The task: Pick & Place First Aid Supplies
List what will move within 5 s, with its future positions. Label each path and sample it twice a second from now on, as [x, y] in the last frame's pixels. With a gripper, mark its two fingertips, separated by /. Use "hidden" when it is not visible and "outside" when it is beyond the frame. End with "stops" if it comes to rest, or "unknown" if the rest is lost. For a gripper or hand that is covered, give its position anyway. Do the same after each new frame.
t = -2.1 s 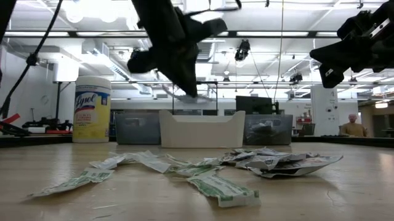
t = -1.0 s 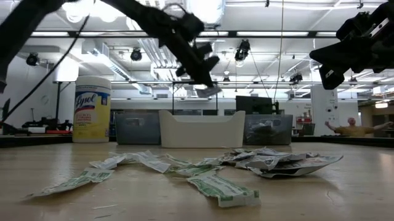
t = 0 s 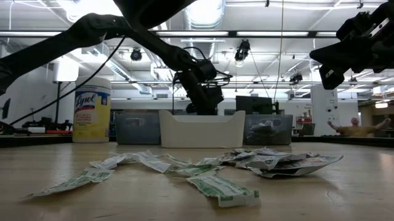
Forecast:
white printed wipe packet: [268, 152] [268, 152] [268, 152] [268, 152] [268, 152] [268, 152] [268, 152] [271, 152] [279, 140] [289, 108] [264, 80]
robot's left gripper: [216, 124]/[216, 124] [214, 122]/[217, 122] [216, 90]/[220, 88] [248, 50]/[251, 46] [279, 76]/[283, 77] [285, 118]/[289, 120] [289, 135]/[294, 138] [286, 146]/[291, 150] [287, 155]/[288, 156] [308, 110]/[308, 110] [263, 77]/[263, 77]

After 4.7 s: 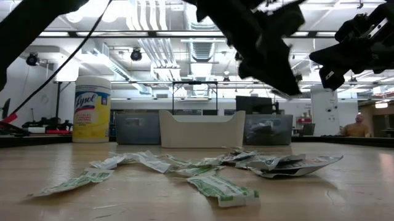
white printed wipe packet: [293, 95] [245, 70] [220, 79] [207, 98] [206, 112] hidden hidden hidden hidden hidden hidden
robot's left gripper: [296, 91]/[296, 91] [243, 68]/[243, 68] [218, 73]/[218, 73] [211, 91]/[211, 91] [206, 112]/[206, 112] [205, 111]/[207, 112] [210, 77]/[211, 77] [207, 61]/[211, 58] [151, 92]/[161, 89] [120, 136]/[131, 136] [129, 146]/[141, 144]

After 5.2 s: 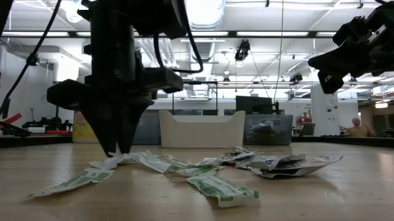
green and white wrapped bandage: [122, 156] [124, 137] [126, 118] [130, 102] [141, 98] [140, 117] [143, 125] hidden hidden hidden hidden
robot's left gripper: [116, 154]/[128, 153] [107, 164]/[118, 163] [109, 165]/[109, 165] [135, 84]/[135, 84] [144, 70]/[144, 70] [143, 122]/[143, 122] [147, 124]/[150, 124] [166, 96]/[171, 94] [158, 88]/[164, 83] [131, 150]/[136, 149] [126, 152]/[128, 151]

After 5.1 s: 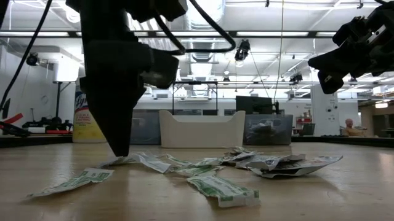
green and white wrapped bandage: [131, 158] [130, 158] [135, 121] [156, 64] [152, 91] [149, 118] [147, 129] hidden hidden hidden hidden
green and white wrapped bandage: [113, 162] [124, 161] [129, 160] stops
green and white wrapped bandage: [153, 162] [158, 163] [167, 158] stops
robot's left gripper: [124, 155]/[126, 154] [121, 167]/[122, 167] [130, 117]/[130, 117] [155, 58]/[155, 58] [151, 84]/[151, 84] [148, 115]/[148, 115] [150, 123]/[151, 123] [168, 92]/[172, 92] [180, 60]/[185, 56] [177, 55]/[183, 49] [181, 101]/[190, 96]

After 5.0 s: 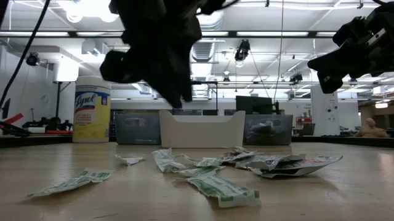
green and white wrapped bandage: [129, 160] [129, 160] [129, 160] [126, 158] [142, 104] [146, 89] [146, 113] [148, 128] [147, 136] [147, 141] [147, 141]
robot's left gripper: [181, 101]/[190, 96] [146, 132]/[155, 129] [134, 144]/[144, 142] [128, 167]/[134, 167] [153, 110]/[153, 110] [153, 78]/[153, 78] [149, 113]/[149, 113] [153, 124]/[155, 124] [160, 100]/[165, 99] [157, 72]/[166, 67] [141, 80]/[158, 71]

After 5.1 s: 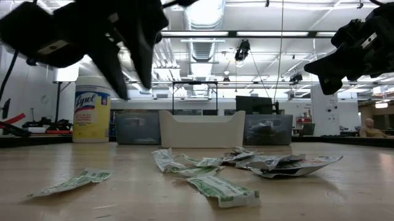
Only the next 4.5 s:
green and white wrapped bandage: [74, 182] [74, 182] [69, 183] [65, 183] [116, 109] [142, 63] [149, 86] [144, 117] [145, 128] [143, 139]
robot's left gripper: [129, 90]/[147, 82] [65, 152]/[91, 145] [34, 217]/[61, 214] [54, 212]/[55, 212] [116, 107]/[116, 107] [145, 51]/[145, 51] [151, 83]/[152, 83] [147, 117]/[147, 117] [151, 120]/[154, 121] [171, 88]/[175, 86]

